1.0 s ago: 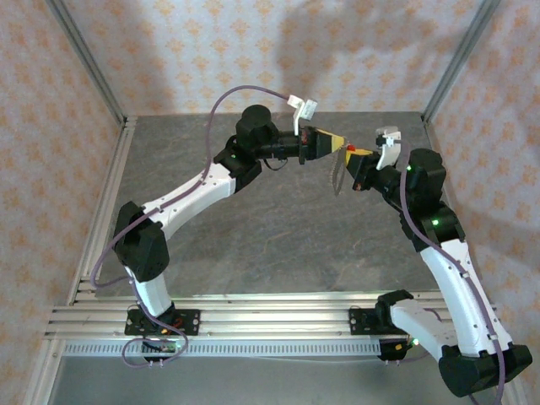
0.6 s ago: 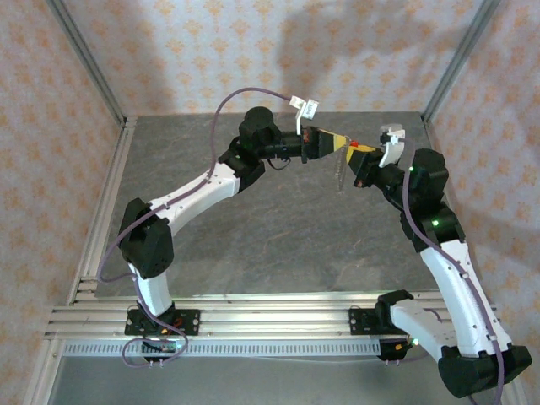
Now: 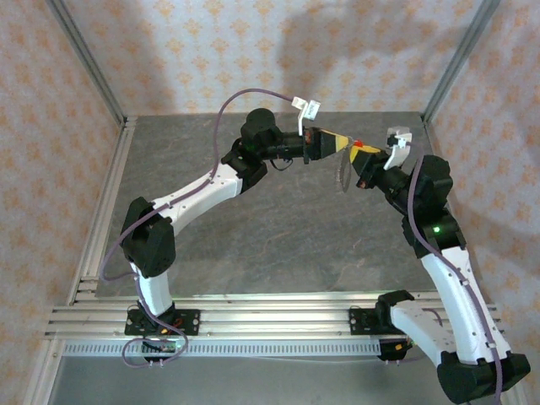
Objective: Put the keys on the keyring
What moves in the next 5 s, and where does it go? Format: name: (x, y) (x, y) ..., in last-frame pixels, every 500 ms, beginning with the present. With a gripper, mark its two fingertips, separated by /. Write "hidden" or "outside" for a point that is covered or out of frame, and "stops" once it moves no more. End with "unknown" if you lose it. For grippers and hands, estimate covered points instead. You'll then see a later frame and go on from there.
robot's left gripper: (346, 139)/(346, 139) (344, 141)/(344, 141) (342, 141)/(342, 141) (340, 139)/(340, 139) (342, 139)/(342, 139) (340, 142)/(340, 142) (341, 142)/(341, 142) (343, 142)/(343, 142) (341, 144)/(341, 144) (325, 134)/(333, 138) (304, 128)/(315, 131)

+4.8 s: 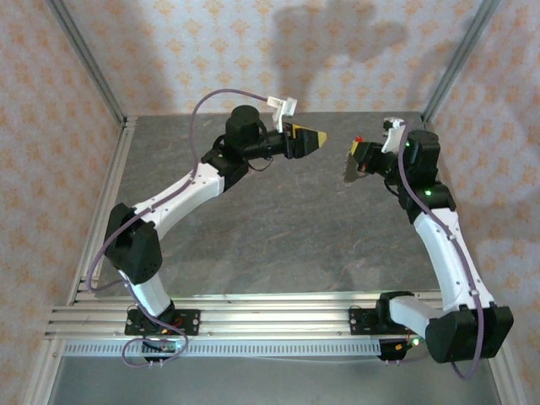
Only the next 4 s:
metal keyring plate with rings: (355, 165) (339, 154) (334, 170) (329, 186) (325, 199) stops
red-headed key: (359, 140) hidden hidden hidden (315, 219) stops
robot's left gripper: (314, 131)/(324, 135) (298, 131)/(310, 133) (292, 133)/(305, 135) (285, 142)/(299, 144) (272, 143)/(292, 145) (182, 148)/(216, 147) (156, 196)/(185, 191) (163, 187)/(192, 184) (164, 186)/(193, 184)
robot's right gripper: (355, 145)/(355, 145) (342, 141)/(342, 141) (323, 194)/(323, 194) (320, 210)/(320, 210) (317, 196)/(336, 200) (380, 160)/(406, 178) (396, 184)/(422, 202) (375, 188)/(402, 199) (369, 183)/(397, 192)

